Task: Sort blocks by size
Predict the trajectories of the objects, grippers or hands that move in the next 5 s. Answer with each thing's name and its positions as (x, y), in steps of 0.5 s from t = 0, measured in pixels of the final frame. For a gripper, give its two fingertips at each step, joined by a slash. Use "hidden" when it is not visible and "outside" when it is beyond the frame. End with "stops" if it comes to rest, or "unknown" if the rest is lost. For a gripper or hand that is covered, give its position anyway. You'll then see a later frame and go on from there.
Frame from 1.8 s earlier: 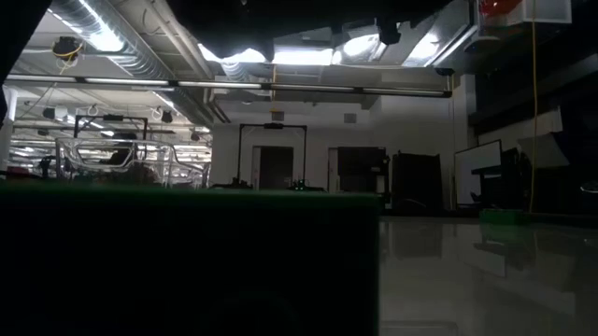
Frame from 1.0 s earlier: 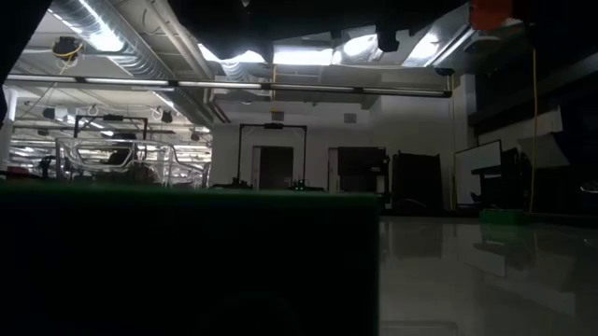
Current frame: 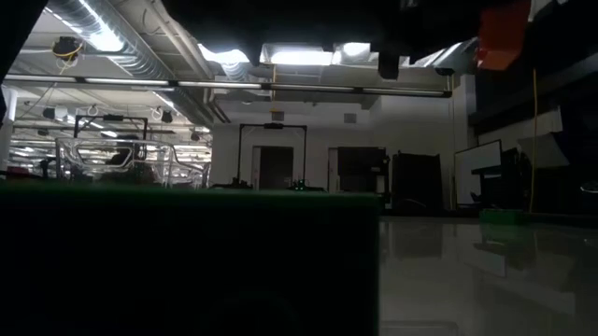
orange block: (504, 36) (502, 15) (494, 15) (482, 10) (475, 10) (470, 9) (511, 4) (573, 1) hidden hidden hidden
robot's left gripper: (513, 14)/outside outside outside outside outside outside outside (449, 4)/outside (385, 95)/(388, 77) (214, 131)/(205, 100) outside
robot's right gripper: (538, 30)/(506, 53) outside/(502, 28) outside/(479, 28) outside/(463, 20) outside/(457, 18) outside/(458, 17) outside/(474, 3) outside outside outside outside

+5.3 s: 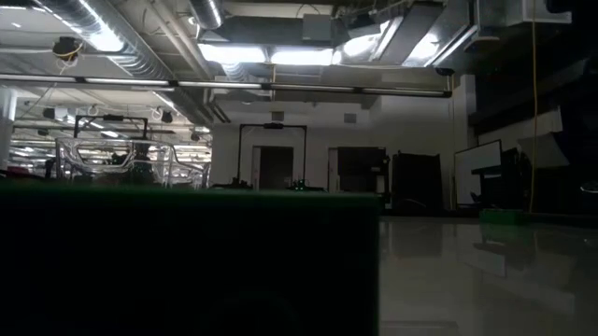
large green block: (182, 263) (182, 263) (182, 263) (182, 263) (182, 263) (182, 263) (182, 263) (182, 263) (182, 263) (174, 261) (190, 216)
robot's left gripper: outside outside outside (144, 157)/(133, 166) (177, 87)/(181, 95) (143, 128)/(153, 139) (160, 144)/(175, 151) (174, 146)/(191, 150) (181, 144)/(197, 147) (186, 143)/(201, 145) (188, 141)/(202, 143)
robot's right gripper: outside outside outside/(526, 59) (559, 32)/(473, 77) (475, 88)/(401, 107) (442, 57)/(367, 91) (392, 156)/(313, 158) (473, 219)/(252, 204) outside/(146, 225) outside/(107, 259) (140, 300)/(120, 272)

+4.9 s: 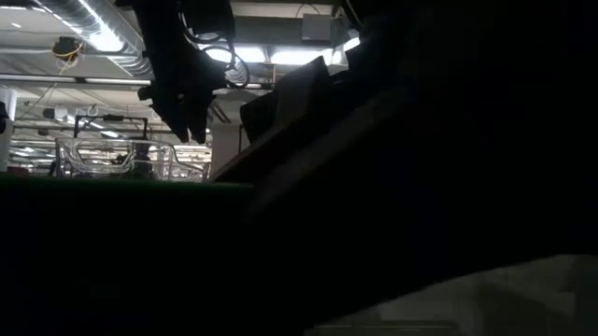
large green block: (159, 258) (313, 51) hidden hidden hidden hidden hidden hidden hidden hidden hidden
robot's left gripper: (187, 141)/(202, 143) (188, 139)/(197, 140) (189, 136)/(195, 137) (182, 132)/(185, 130) (168, 126)/(169, 120) (178, 122)/(182, 117) (186, 119)/(190, 113) (108, 89)/(102, 50) outside outside outside
robot's right gripper: (141, 301)/(120, 272) (346, 34)/(291, 69) outside outside outside outside outside outside outside outside outside

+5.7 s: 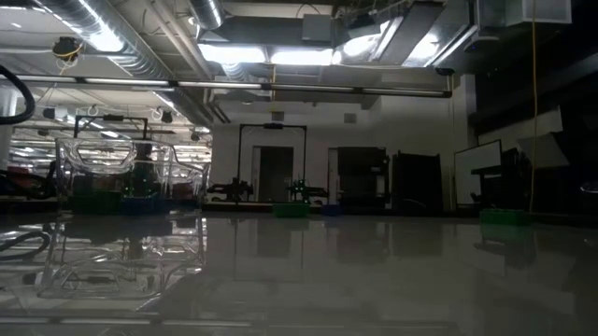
long red block: hidden hidden hidden (213, 108) (324, 37) (346, 25) (353, 26) (362, 18) (383, 12) (486, 28) hidden
robot's left gripper: outside outside outside (193, 157)/(199, 149) (331, 70)/(335, 62) (342, 79)/(346, 76) (351, 79)/(355, 76) (356, 64)/(360, 60) (362, 55)/(367, 50) (357, 88)/(370, 84) (350, 110)/(363, 111)
robot's right gripper: outside outside outside outside/(563, 15) outside outside outside/(344, 17) (360, 1)/(343, 27) outside/(362, 3) (490, 10)/(473, 27) outside

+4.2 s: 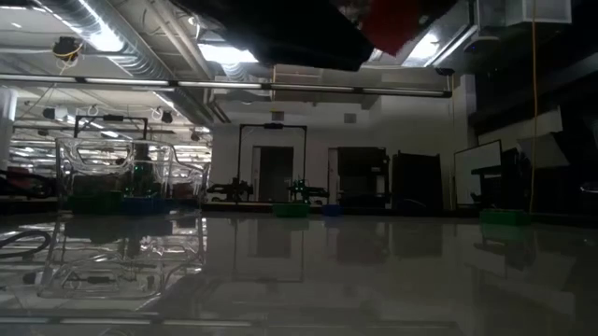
long red block: (394, 14) (486, 28) hidden hidden hidden hidden hidden hidden hidden hidden hidden
green block: (291, 210) (291, 210) (291, 210) (291, 210) (291, 210) (293, 210) (328, 190) (399, 128) (458, 46) (481, 13) (482, 13)
robot's left gripper: (360, 64)/(368, 57) (351, 105)/(364, 105) (350, 111)/(363, 112) (339, 138)/(356, 137) (295, 175)/(310, 177) (287, 216)/(299, 220) (301, 218)/(305, 219) (422, 120)/(426, 115) (468, 39)/(475, 31) (468, 38)/(476, 30) (471, 34)/(478, 25)
robot's right gripper: outside/(381, 4) outside/(585, 44) outside outside (563, 53)/(542, 56) (492, 78)/(481, 76) (471, 84)/(460, 82) (478, 74)/(467, 73) (479, 18)/(464, 37) outside (477, 18)/(457, 38)

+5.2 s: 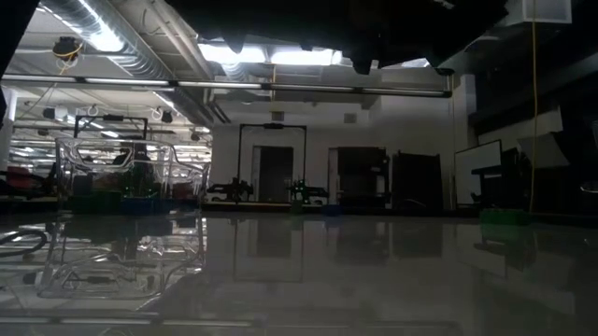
green block: (483, 12) (557, 58) hidden hidden hidden hidden hidden hidden hidden hidden hidden
robot's left gripper: (472, 32)/(480, 24) (451, 68)/(470, 56) (446, 83)/(463, 73) (445, 85)/(462, 75) (420, 107)/(434, 101) (385, 132)/(397, 127) (382, 136)/(394, 133) (376, 145)/(386, 142) stops
robot's right gripper: (475, 22)/(458, 38) outside/(590, 49) outside outside (488, 79)/(485, 79) (489, 142)/(505, 140) (480, 191)/(501, 192) (486, 203)/(507, 201) (486, 202)/(508, 201) (485, 215)/(508, 216) (483, 215)/(496, 216)

